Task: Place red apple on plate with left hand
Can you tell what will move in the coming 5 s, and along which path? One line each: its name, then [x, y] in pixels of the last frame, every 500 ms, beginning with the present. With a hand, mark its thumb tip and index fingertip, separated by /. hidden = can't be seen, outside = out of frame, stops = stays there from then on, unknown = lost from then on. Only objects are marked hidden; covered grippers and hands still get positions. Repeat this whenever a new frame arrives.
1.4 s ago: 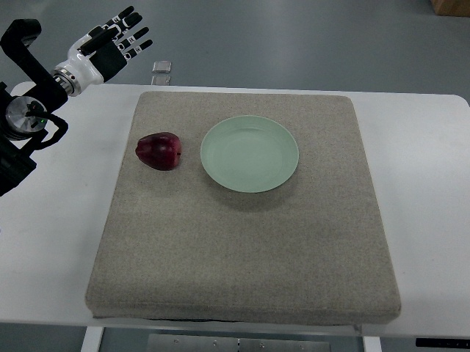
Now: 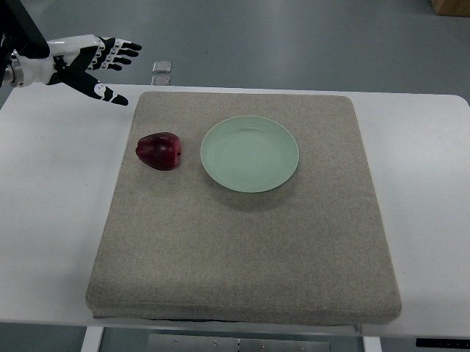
red apple: [159, 151] [159, 151] [159, 151] [158, 152] [157, 154] [158, 147] [164, 119] [177, 90] [223, 89] [244, 128] [246, 143]
black and white robot hand: [127, 103]/[140, 48] [139, 161]/[166, 110] [157, 170]/[182, 121] [157, 176]/[184, 131] [158, 174]/[181, 140] [158, 167]/[181, 133] [165, 139]/[187, 103] [179, 111]/[201, 73] [225, 110]/[247, 72] [247, 147]/[267, 112] [248, 162]/[269, 129]

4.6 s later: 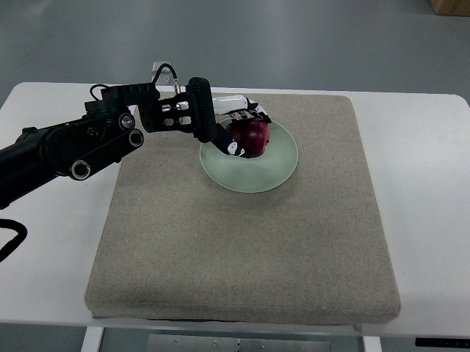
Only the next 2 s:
black and white robot hand: [250, 156]/[270, 122] [247, 164]/[268, 130] [242, 165]/[268, 119] [225, 131]/[239, 81] [205, 84]/[202, 34]

